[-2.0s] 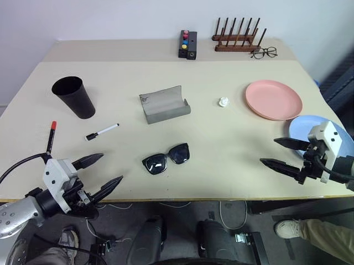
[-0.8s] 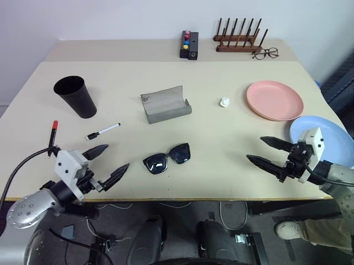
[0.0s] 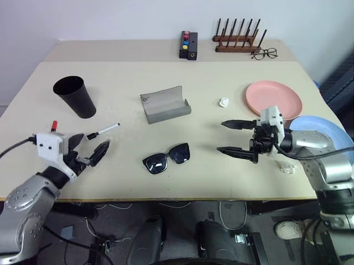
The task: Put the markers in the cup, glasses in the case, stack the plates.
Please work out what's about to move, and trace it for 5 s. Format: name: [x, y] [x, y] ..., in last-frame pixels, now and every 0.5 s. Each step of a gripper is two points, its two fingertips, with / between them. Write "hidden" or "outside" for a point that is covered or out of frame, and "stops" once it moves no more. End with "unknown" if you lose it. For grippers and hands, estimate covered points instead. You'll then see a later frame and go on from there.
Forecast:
white marker with black cap: [102, 132] [101, 132] [100, 132] [103, 136] [105, 127] [82, 57] [8, 43] [34, 58] [43, 65] [60, 88] hidden
black marker with red cap: [51, 139] [49, 140] hidden hidden hidden hidden [44, 142] hidden hidden hidden [42, 143]
gray glasses case: [165, 105] [163, 105] [163, 105] [159, 105] stops
blue plate: [322, 141] [321, 141] [320, 140] [316, 137] stops
pink plate: [274, 100] [272, 98] [272, 98] [267, 97] stops
left gripper: [85, 134]/[110, 141] [90, 127]/[110, 141] [98, 121]/[108, 139] [106, 134]/[108, 138] [108, 123]/[111, 126] [79, 52]/[85, 54] [2, 30]/[7, 27] [30, 55]/[36, 54] [39, 62]/[45, 61] [23, 65]/[54, 59] [7, 52]/[44, 46]
right gripper: [221, 124]/[216, 149] [202, 113]/[201, 139] [199, 113]/[198, 140] [198, 114]/[197, 140] [194, 108]/[192, 135] [184, 84]/[180, 112] [176, 73]/[172, 100] [176, 73]/[172, 99] [179, 72]/[174, 98] [181, 72]/[175, 98] [183, 73]/[176, 98]

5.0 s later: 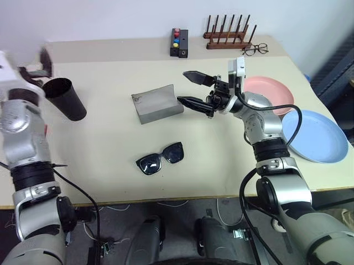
black marker with red cap: [42, 143] [42, 143] [42, 143] [41, 145] [4, 131] hidden [8, 51] [22, 52] [36, 57] [39, 62] [54, 77]
left gripper: [7, 52]/[44, 46] [0, 138]/[13, 141] [23, 145]/[48, 145] [39, 144]/[44, 144] [3, 130]/[8, 129] outside [6, 43]/[7, 41] [20, 48]/[25, 47] [32, 57]/[39, 55] [35, 61]/[42, 60] [23, 63]/[56, 62]
right gripper: [183, 73]/[176, 98] [183, 78]/[177, 102] [184, 81]/[178, 105] [186, 83]/[180, 107] [185, 83]/[180, 107] [186, 82]/[179, 106] [186, 84]/[180, 107] [187, 87]/[182, 110] [188, 89]/[183, 112] [189, 92]/[184, 115] [188, 92]/[184, 116]

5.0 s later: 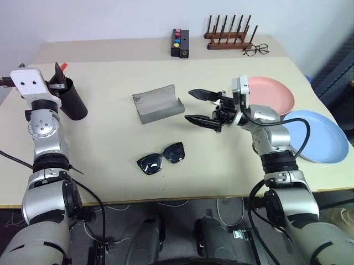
black marker with red cap: [54, 77] [51, 81] [51, 81] [51, 81] [51, 81] [51, 81] [51, 81] [54, 81] [61, 91] hidden [62, 91]
left gripper: [23, 63]/[56, 62] [24, 60]/[59, 58] [23, 75]/[52, 75] [23, 82]/[49, 87] [28, 88]/[51, 94] [34, 85]/[58, 91] [43, 83]/[62, 86] [49, 77]/[57, 79] [52, 61]/[71, 65] [108, 46]/[127, 45] [142, 81]/[158, 91]
right gripper: [188, 92]/[184, 116] [188, 91]/[184, 115] [189, 91]/[185, 115] [189, 91]/[185, 115] [189, 90]/[184, 114] [189, 89]/[185, 114] [190, 89]/[185, 113] [190, 89]/[185, 113] [191, 89]/[186, 113] [201, 93]/[194, 116] [217, 101]/[208, 123]

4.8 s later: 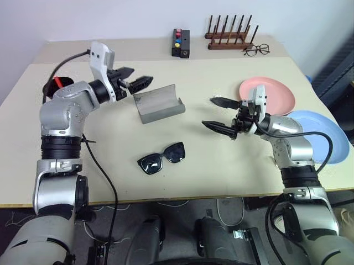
gray glasses case: [158, 105] [158, 105] [158, 105] [156, 105] [155, 112] [154, 120] stops
left gripper: [134, 70]/[153, 77] [154, 97]/[165, 111] [155, 107]/[164, 121] [153, 113]/[157, 119] [150, 122]/[152, 126] [146, 131]/[149, 136] [146, 130]/[147, 141] [147, 132]/[148, 149] [156, 145]/[159, 160] [162, 149]/[167, 162] [163, 147]/[168, 159]
right gripper: [210, 99]/[201, 121] [228, 104]/[217, 126] [233, 106]/[221, 127] [233, 105]/[221, 126] [232, 105]/[220, 126] [231, 104]/[218, 125] [230, 104]/[218, 125] [231, 103]/[219, 123] [232, 105]/[220, 126] [235, 111]/[222, 132] [252, 133]/[245, 157]

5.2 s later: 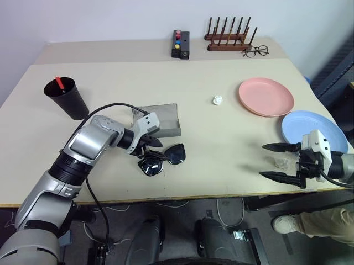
black marker with red cap: [64, 91] [65, 91] [66, 91] [66, 91] [70, 90] stops
black sunglasses: [163, 160] [163, 159] [163, 159] [163, 157] [164, 136] [162, 106] [152, 111] [158, 122] [159, 124] stops
left gripper: [163, 146]/[168, 158] [163, 147]/[168, 160] [162, 147]/[167, 161] [164, 153]/[166, 157] [164, 132]/[165, 136] [162, 105]/[164, 109] [152, 108]/[153, 112] [159, 117]/[161, 125] [157, 106]/[160, 126] [144, 70]/[157, 89] [150, 87]/[154, 90]
right gripper: [262, 146]/[258, 172] [259, 146]/[258, 174] [256, 141]/[256, 172] [254, 139]/[254, 171] [245, 133]/[245, 164] [236, 129]/[236, 158] [233, 127]/[232, 156] [235, 129]/[233, 158] [237, 127]/[233, 155] [241, 113]/[231, 136] [244, 113]/[233, 136]

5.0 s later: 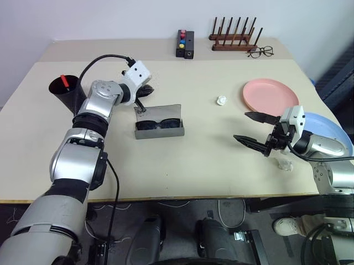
gray glasses case: [160, 121] [160, 124] [160, 130] [161, 134] [161, 134] [161, 134] [161, 134] [159, 134] [160, 134] [157, 135] [155, 136]
blue plate: [320, 140] [320, 140] [320, 140] [320, 140] [320, 140] [320, 140] [320, 140] [320, 133] [337, 131] [303, 96] [280, 90]
pink plate: [272, 99] [272, 99] [272, 99] [272, 99] [272, 99] [272, 99] [272, 99] [267, 96] [268, 96] [264, 94] [262, 94]
left gripper: [150, 87]/[154, 90] [157, 102]/[159, 105] [158, 115]/[160, 118] [155, 105]/[159, 108] [192, 103]/[201, 121] [205, 110]/[212, 136] [209, 121]/[211, 149] [211, 125]/[212, 154] [212, 124]/[213, 152] [209, 121]/[211, 150] [202, 122]/[207, 150]
right gripper: [244, 113]/[233, 136] [243, 115]/[232, 137] [243, 116]/[232, 138] [247, 114]/[234, 135] [283, 111]/[263, 126] [299, 130]/[278, 142] [298, 138]/[278, 149] [296, 136]/[291, 139] [310, 130]/[306, 133] [280, 102]/[276, 104] [261, 97]/[256, 99]

